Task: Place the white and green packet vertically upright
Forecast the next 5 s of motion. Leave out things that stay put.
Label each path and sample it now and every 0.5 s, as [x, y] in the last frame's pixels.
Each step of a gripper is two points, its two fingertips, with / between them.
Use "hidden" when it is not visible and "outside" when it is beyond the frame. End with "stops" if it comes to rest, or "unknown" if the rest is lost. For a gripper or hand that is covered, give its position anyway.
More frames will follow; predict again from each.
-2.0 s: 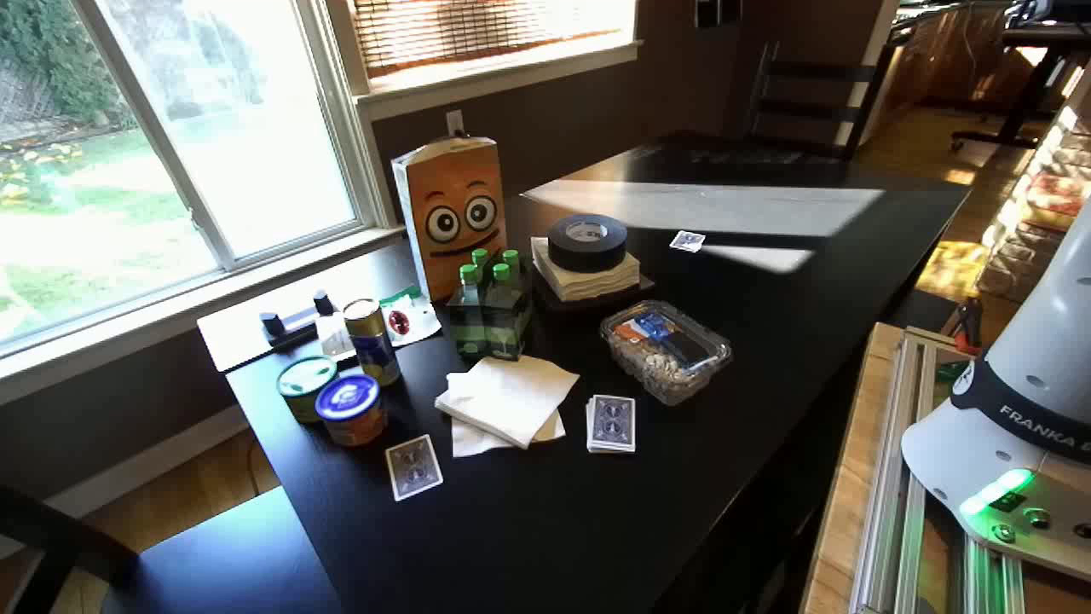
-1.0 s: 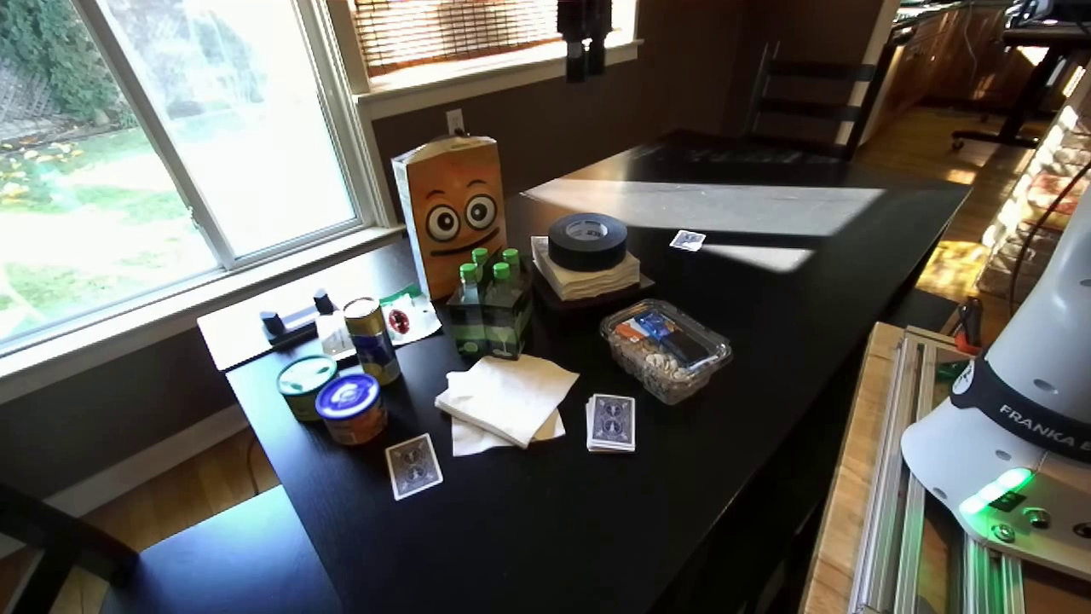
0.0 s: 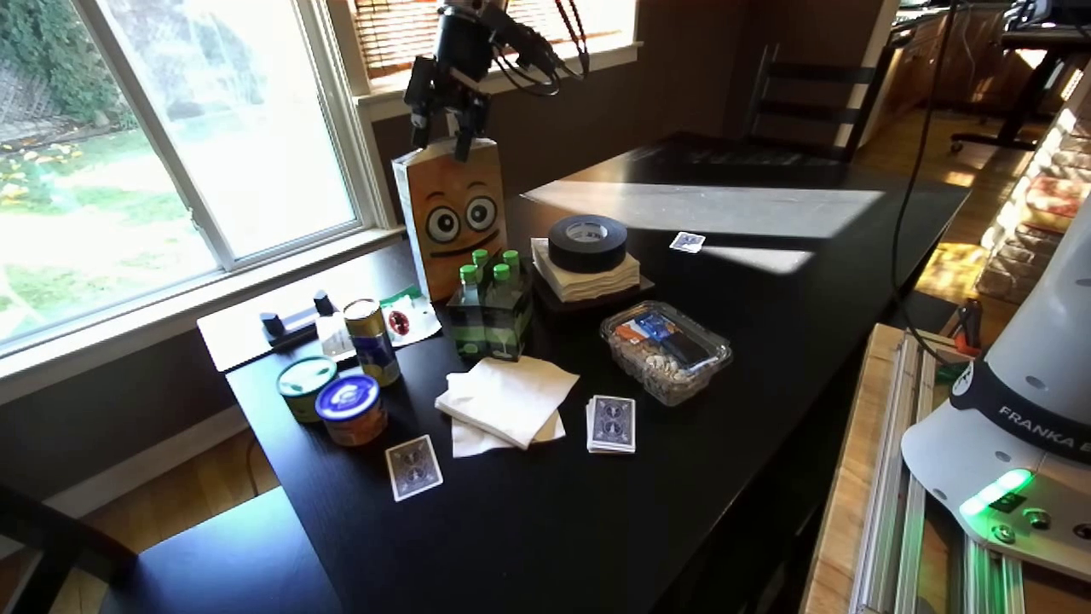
gripper: [461, 160]/[423, 149] [450, 188]/[403, 181] [458, 252]/[413, 256] [440, 242]/[392, 241] [437, 276]/[388, 276] [440, 292]/[394, 297] [448, 295]/[404, 302] [449, 297]/[413, 303] [430, 282]/[385, 287] [439, 298]/[395, 305] [440, 292]/[397, 299]

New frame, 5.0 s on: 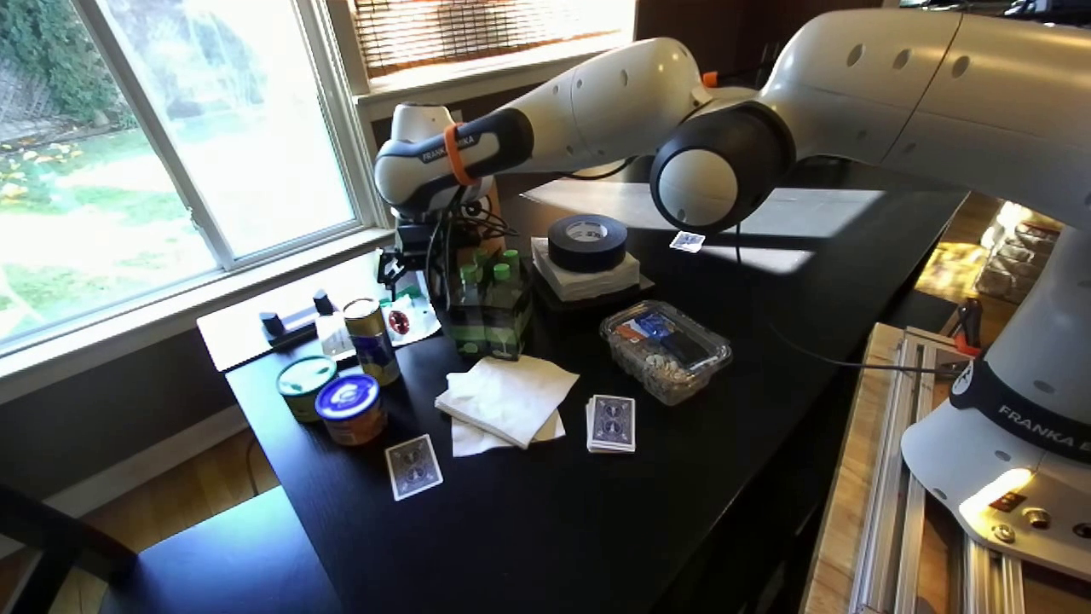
white and green packet: [378, 326] [378, 326] [378, 326] [378, 326] [378, 326] [378, 326] [378, 326] [371, 328] [358, 325] [340, 316] [329, 294]
gripper: [440, 292]/[397, 299] [441, 286]/[400, 297] [442, 289]/[401, 298] [438, 298]/[396, 305] [439, 296]/[397, 303] [458, 302]/[420, 307] [442, 309]/[413, 313] [431, 315]/[424, 316] [424, 315]/[423, 315] [372, 272]/[372, 272] [339, 237]/[338, 237]

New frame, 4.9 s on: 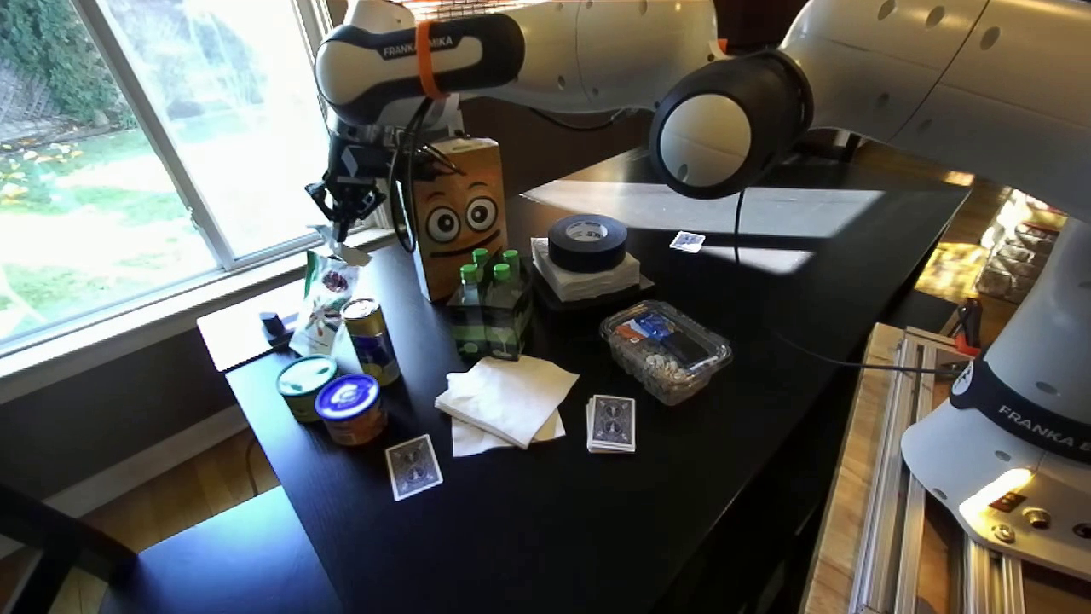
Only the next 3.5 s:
white and green packet: [326, 297] [351, 276] [319, 280] [360, 270] [361, 273] [389, 282] stops
gripper: [342, 240]/[342, 240] [317, 221]/[317, 221] [311, 209]/[311, 209] [327, 208]/[327, 208] [354, 223]/[353, 223] [364, 227]/[363, 228] [373, 230]/[360, 232] [366, 219]/[328, 223]

